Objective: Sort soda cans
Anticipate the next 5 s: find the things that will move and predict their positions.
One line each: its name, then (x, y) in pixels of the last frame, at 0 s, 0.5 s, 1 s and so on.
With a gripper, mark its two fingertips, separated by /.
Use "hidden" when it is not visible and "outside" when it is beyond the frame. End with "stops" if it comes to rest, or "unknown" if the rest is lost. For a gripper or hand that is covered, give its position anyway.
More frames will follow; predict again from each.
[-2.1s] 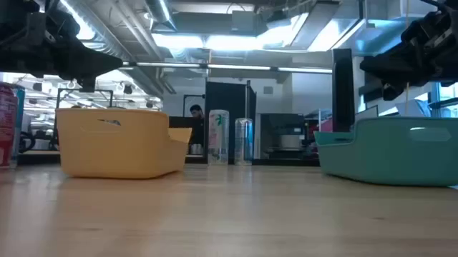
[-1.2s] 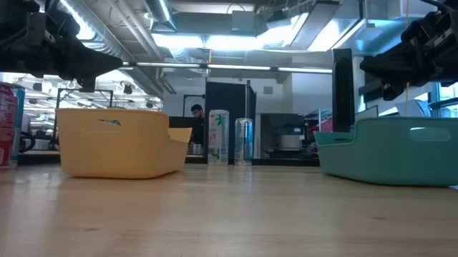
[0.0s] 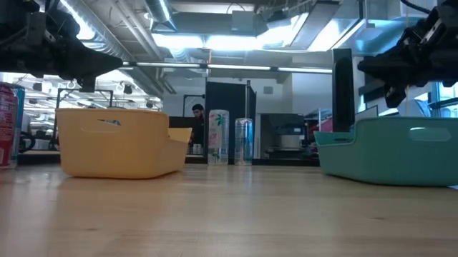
robot's left gripper: (122, 65)/(121, 65) (122, 54)/(122, 54) (125, 55)/(125, 54) (125, 56)/(125, 55) (125, 57)/(125, 56) (125, 60)/(125, 59) (125, 60)/(125, 60) (125, 60)/(125, 60) (125, 60)/(125, 60) (125, 60)/(125, 60) (125, 64)/(125, 64)
robot's right gripper: (358, 69)/(358, 70) (357, 43)/(357, 44) (340, 38)/(341, 39) (310, 39)/(311, 39) (264, 67)/(265, 67) (241, 86)/(248, 88) (236, 103)/(249, 106) (233, 116)/(246, 121) (233, 119)/(247, 122) (233, 116)/(247, 120) (234, 123)/(249, 128)

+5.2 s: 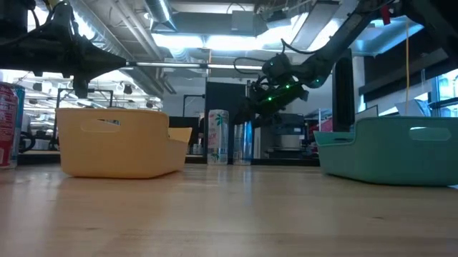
slim silver can: (243, 141) (248, 136) (279, 116) (319, 93) (325, 96) (332, 98) (337, 110) (330, 126) (316, 136) (300, 136) (299, 136)
green plastic basket: (392, 151) (392, 151) (392, 151) (392, 151) (392, 151) (392, 151) (392, 151) (382, 151) (364, 151) (343, 151) (341, 151)
robot's right gripper: (234, 122)/(249, 126) (238, 123)/(247, 125) (264, 84)/(273, 86) (308, 82)/(320, 82) (311, 82)/(323, 83) (317, 59)/(325, 67) (323, 80)/(332, 88) (325, 103)/(335, 109) (303, 108)/(314, 112) (284, 110)/(295, 112) (290, 94)/(305, 99)

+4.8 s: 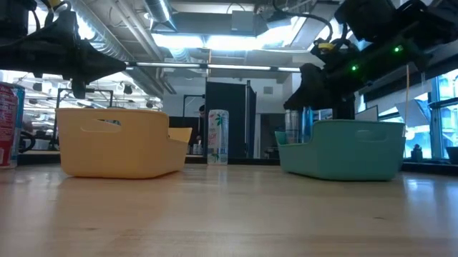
silver and teal can: hidden hidden hidden hidden hidden hidden hidden hidden hidden (325, 34) (248, 25)
robot's left gripper: (125, 68)/(125, 67) (125, 68)/(125, 68) (125, 68)/(125, 67) (125, 67)/(125, 66) (125, 68)/(125, 67) (125, 68)/(125, 67) (125, 68)/(125, 67) (125, 67)/(125, 66) (125, 57)/(125, 54) (125, 24)/(124, 9) outside
robot's right gripper: (285, 106)/(299, 109) (306, 68)/(319, 73) (345, 46)/(352, 58) (423, 50)/(422, 70) (456, 58)/outside outside outside outside (440, 37)/(438, 52) (329, 4)/(325, 20) (259, 7)/(259, 18)

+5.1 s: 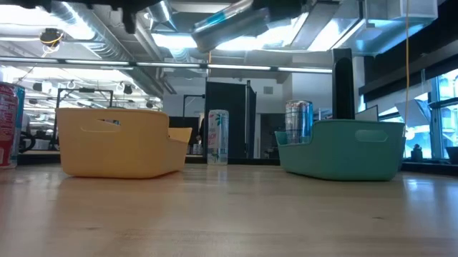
silver and teal can: (233, 24) (222, 23) (220, 23) (220, 22) (261, 35) (333, 84) (337, 102) (337, 112) (334, 122) (332, 132) (331, 136)
robot's left gripper: outside (195, 7)/(195, 7) (205, 16)/(205, 15) (216, 17)/(216, 17) (208, 3)/(208, 3) (207, 5)/(206, 4) outside outside (207, 4)/(207, 3) (207, 5)/(206, 5) (207, 25)/(206, 17)
robot's right gripper: (253, 8)/(254, 19) (245, 9)/(246, 20) outside/(238, 2) outside (267, 3)/(268, 17) (319, 54)/(320, 61) (329, 69)/(334, 74) (323, 91)/(333, 94) (322, 104)/(332, 107) (320, 104)/(334, 107) (317, 63)/(328, 69)

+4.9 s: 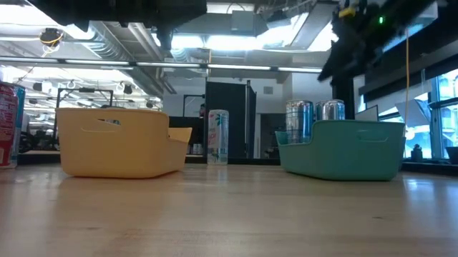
robot's left gripper: (207, 12)/(207, 7) (190, 86)/(193, 70) (183, 71)/(190, 59) (177, 63)/(187, 54) (161, 67)/(173, 64) (149, 98)/(158, 98) (140, 108)/(146, 111) (134, 115)/(140, 118) (130, 121)/(136, 124) (129, 124)/(133, 127) (142, 101)/(146, 103)
robot's right gripper: (319, 78)/(331, 82) (314, 53)/(325, 60) (314, 57)/(325, 62) (313, 55)/(323, 60) (312, 55)/(323, 60) (312, 55)/(323, 60) (311, 60)/(321, 65) (308, 67)/(319, 71) (308, 67)/(318, 71) (308, 67)/(318, 72) (313, 55)/(322, 62)

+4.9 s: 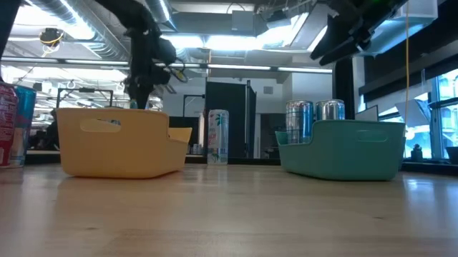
silver and teal can: (140, 120) (185, 80) (230, 41) (249, 35) (269, 29) (301, 44) (344, 103) (352, 129) (354, 133) stops
robot's left gripper: (137, 109)/(141, 111) (174, 69)/(178, 66) (222, 33)/(224, 26) outside outside (300, 23)/(309, 10) (340, 76)/(355, 67) (346, 107)/(363, 103) (345, 108)/(364, 105) (336, 80)/(353, 74) (293, 30)/(301, 20)
robot's right gripper: (312, 58)/(321, 64) (315, 46)/(323, 54) (303, 27)/(305, 30) (285, 29)/(285, 29) (287, 32)/(288, 32) (326, 11)/(326, 11) (324, 16)/(324, 17) (323, 18)/(323, 19) (318, 26)/(318, 27) stops

